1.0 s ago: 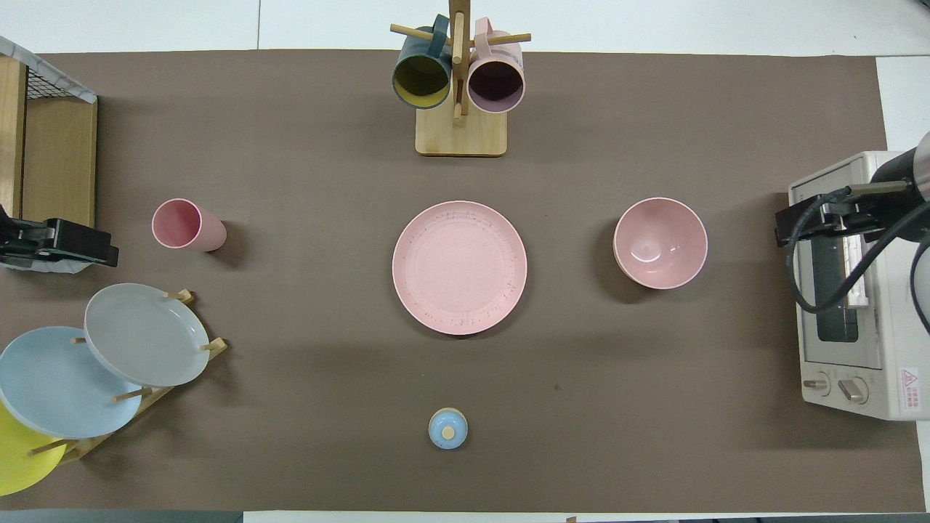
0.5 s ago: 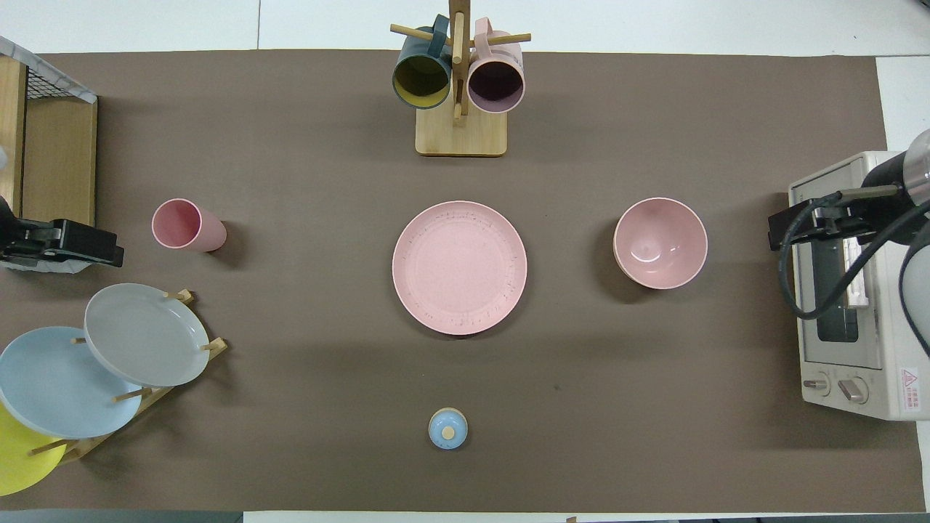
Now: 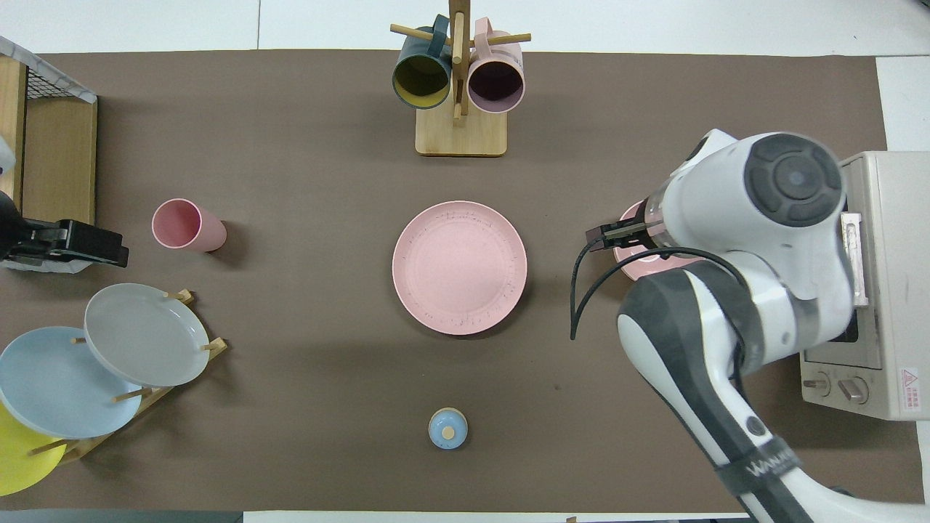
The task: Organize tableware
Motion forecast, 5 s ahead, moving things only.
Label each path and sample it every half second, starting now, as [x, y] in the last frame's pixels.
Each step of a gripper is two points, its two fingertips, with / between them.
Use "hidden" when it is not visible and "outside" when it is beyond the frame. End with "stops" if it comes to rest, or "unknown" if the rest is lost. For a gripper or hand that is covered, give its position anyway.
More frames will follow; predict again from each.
pink bowl: [660, 243] [660, 243] [658, 247] hidden [469, 260] [463, 264] stops
pink cup: [187, 225] [187, 225] [187, 225] [187, 225] [187, 225] [187, 225] [187, 225] [187, 224] [196, 216] [279, 214] [429, 240]
robot's left gripper: [118, 255]/[37, 255] [126, 250]/[47, 250] [127, 248]/[49, 247] [129, 242]/[51, 243] [186, 205]/[122, 209] [213, 199]/[155, 203] [223, 206]/[168, 212] [221, 213]/[188, 217] [202, 207]/[199, 208] [302, 189]/[298, 190] [467, 233]/[463, 234]
robot's right gripper: [664, 227]/[603, 240] [632, 251]/[592, 257] [614, 259]/[610, 260] [523, 261]/[520, 262] [425, 266]/[422, 266] [421, 268]/[418, 268] [451, 256]/[412, 253] [706, 186]/[632, 193] [837, 228]/[755, 240] [852, 256]/[774, 266] [877, 256]/[798, 263]

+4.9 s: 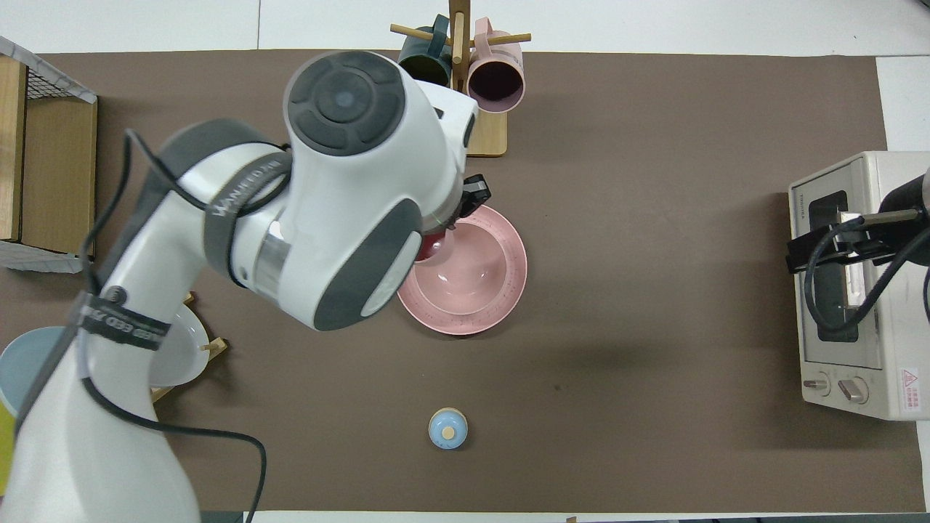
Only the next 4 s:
pink cup: [429, 240] hidden hidden hidden [466, 270] stops
robot's left gripper: [447, 221]/[444, 223] [480, 257]/[477, 258] [482, 263]/[479, 264] [483, 249]/[458, 257] [333, 193]/[264, 213] [121, 233]/[38, 239] [128, 256]/[48, 259] [122, 235]/[45, 241] [125, 237]/[49, 241]
robot's right gripper: [873, 255]/[793, 263] [880, 253]/[800, 259] [882, 248]/[802, 254] [896, 249]/[816, 254] stops

